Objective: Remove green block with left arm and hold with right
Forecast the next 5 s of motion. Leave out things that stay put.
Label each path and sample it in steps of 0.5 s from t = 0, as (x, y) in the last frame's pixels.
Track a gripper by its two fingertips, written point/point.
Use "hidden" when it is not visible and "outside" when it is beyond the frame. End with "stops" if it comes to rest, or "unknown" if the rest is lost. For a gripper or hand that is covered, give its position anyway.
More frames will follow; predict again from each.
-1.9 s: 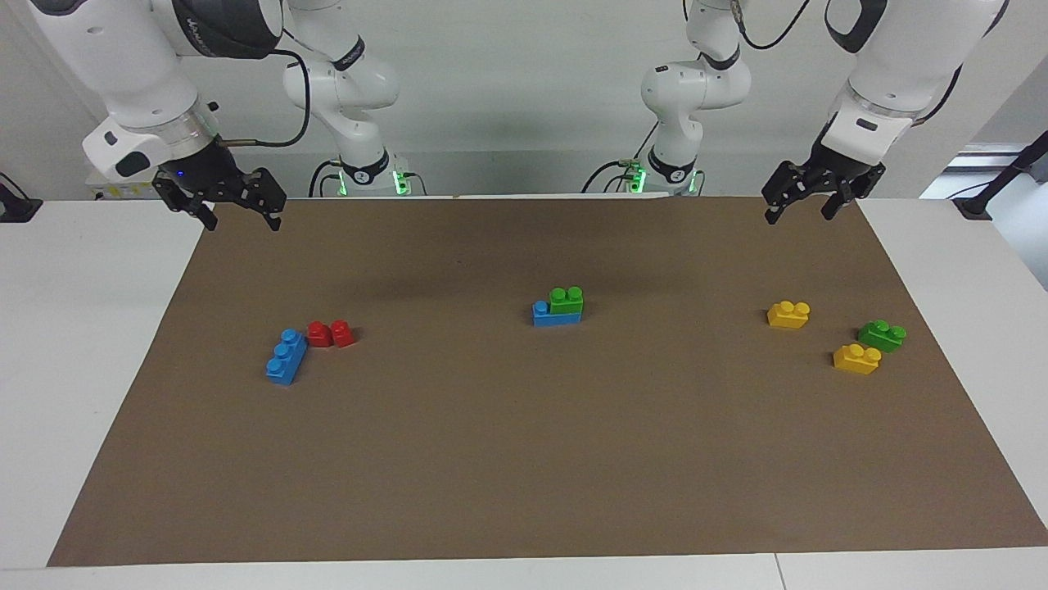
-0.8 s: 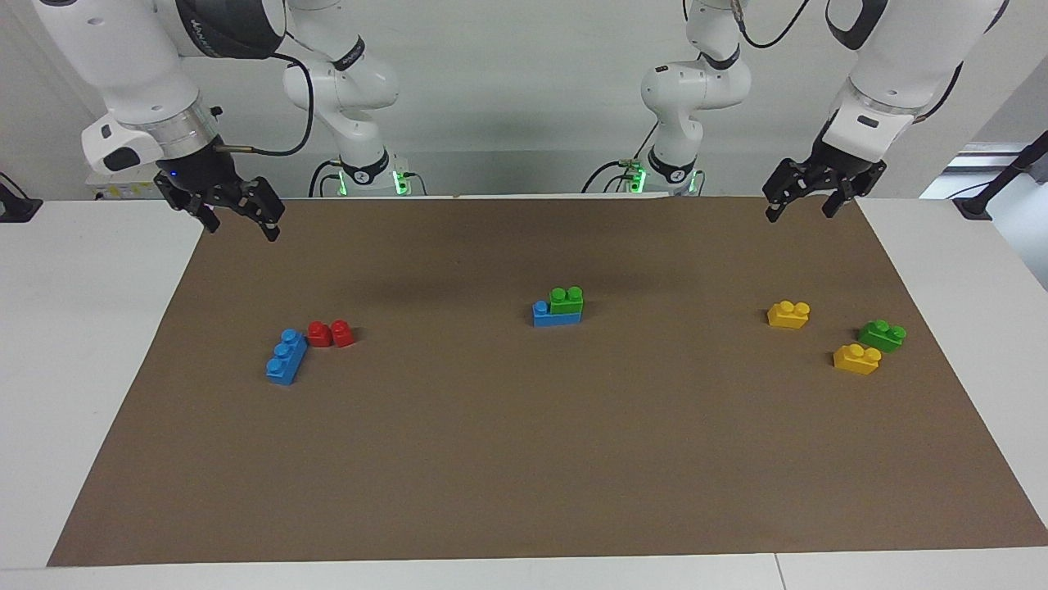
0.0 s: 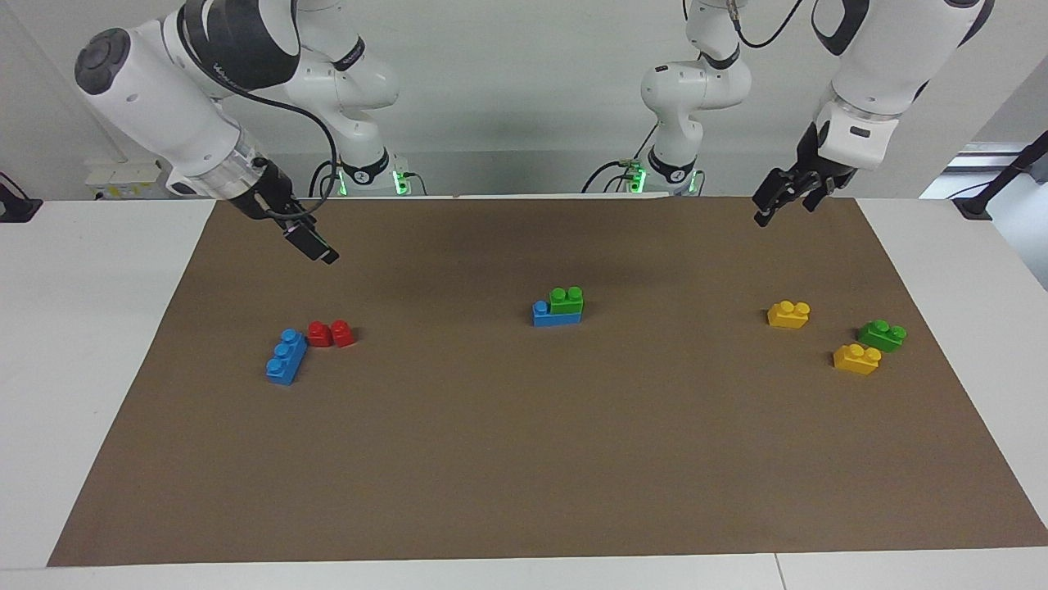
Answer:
robot's left gripper: (764, 222)/(809, 207) (737, 224)/(763, 196) (705, 230)/(708, 193) (658, 234)/(652, 198) (627, 253)/(617, 218) (604, 283)/(590, 247) (597, 297)/(581, 262) (594, 309)/(576, 275) (589, 311)/(573, 277) (583, 313)/(568, 279) (580, 315)/(565, 281)
robot's right gripper: (312, 226)/(333, 258) (382, 244)/(394, 282) (430, 243)/(442, 282) (448, 242)/(454, 284) (489, 252)/(490, 292) (508, 260)/(507, 299) (517, 265)/(516, 302) (524, 278)/(524, 314) (530, 286)/(530, 321) (530, 295)/(531, 329) (540, 295)/(541, 329)

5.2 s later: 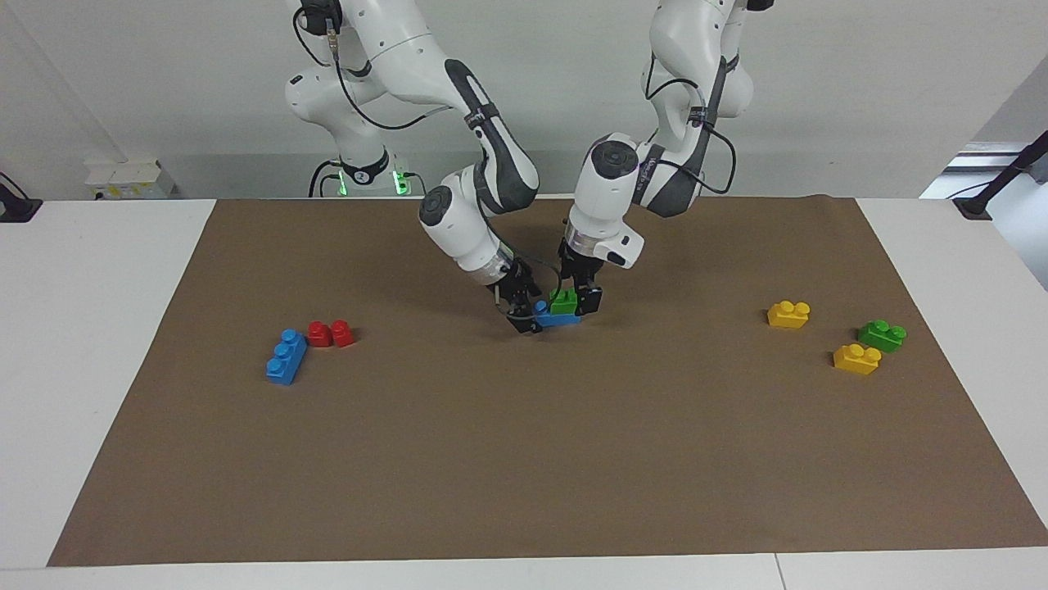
green block: (565, 302) (565, 302) (565, 302) (565, 302) (567, 302) (567, 300) (568, 296) (588, 287) (627, 286) (687, 298) (752, 301)
long blue block: (557, 315) (557, 315) (557, 315) (558, 313) (558, 313) (558, 313) (560, 312) (559, 310) (538, 305) (447, 310) (394, 334)
robot's left gripper: (580, 315)/(565, 281) (579, 315)/(565, 281) (580, 315)/(565, 281) (580, 315)/(565, 281) (574, 311)/(563, 284) (572, 308)/(567, 295) (573, 305)/(569, 292) (593, 292)/(587, 279) (630, 292)/(625, 279) (697, 307)/(694, 293) (760, 310)/(758, 296)
robot's right gripper: (539, 297)/(540, 331) (542, 301)/(543, 331) (545, 305)/(546, 330) (549, 312)/(548, 325) (549, 312)/(549, 325) (549, 312)/(549, 324) (550, 311)/(550, 324) (550, 312)/(550, 324) (533, 305)/(534, 319) (427, 307)/(429, 322) (385, 336)/(387, 353)

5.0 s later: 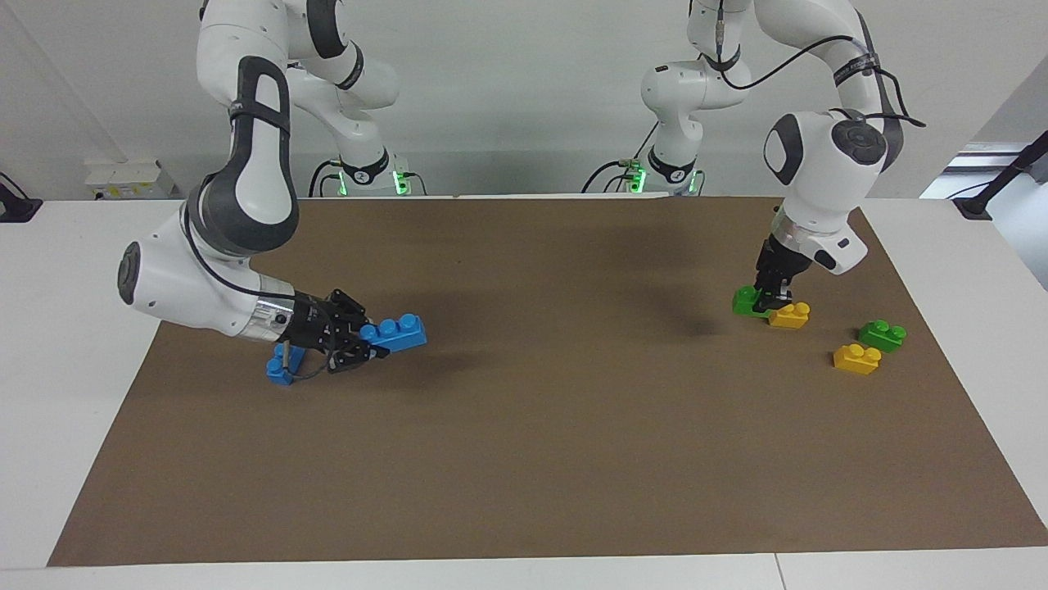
green block: (753, 302) (781, 317) (783, 334) (785, 352) (786, 364) stops
long blue block: (393, 334) (352, 357) (350, 361) (347, 365) stops
robot's left gripper: (761, 310)/(759, 296) (788, 326)/(788, 313) (792, 344)/(792, 331) (794, 362)/(795, 349) (791, 375)/(795, 362) (789, 377)/(798, 360) (799, 377)/(814, 347) (810, 358)/(826, 328) (814, 328)/(839, 301) (816, 282)/(852, 262) (794, 234)/(843, 224)
robot's right gripper: (385, 336)/(386, 354) (345, 359)/(345, 376) (346, 369)/(346, 385) (345, 366)/(345, 382) (338, 367)/(337, 383) (341, 368)/(340, 383) (338, 357)/(335, 390) (336, 344)/(332, 382) (336, 293)/(338, 333) (305, 242)/(338, 264) (276, 217)/(329, 217)

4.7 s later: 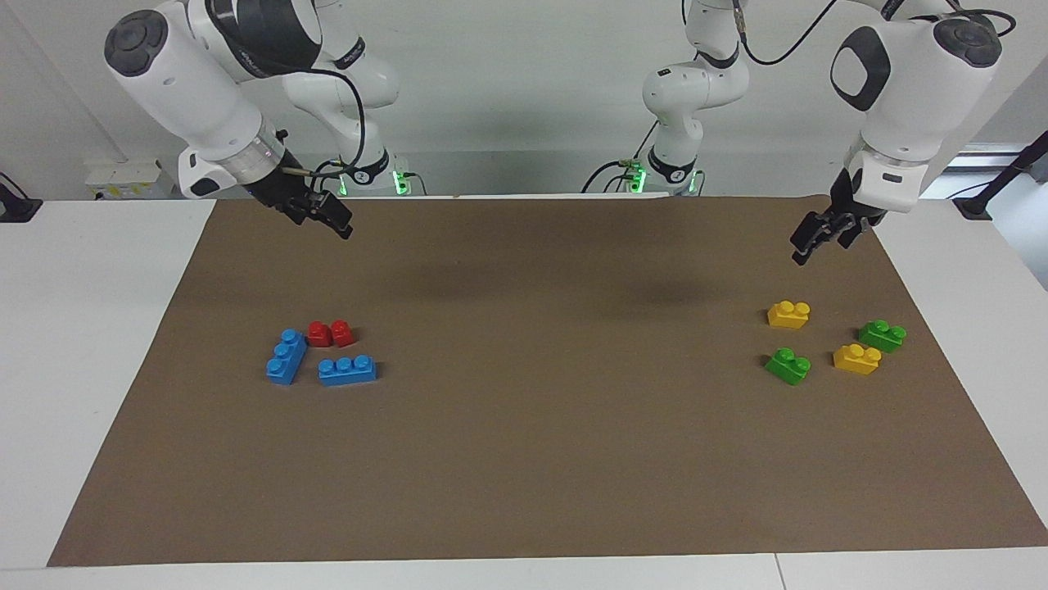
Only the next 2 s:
robot's left gripper: (801, 259)/(843, 244) (793, 224)/(844, 215) (795, 220)/(845, 212) stops
robot's right gripper: (303, 221)/(346, 233) (260, 221)/(316, 214) (237, 235)/(296, 230) (226, 235)/(285, 231) (226, 235)/(285, 231)

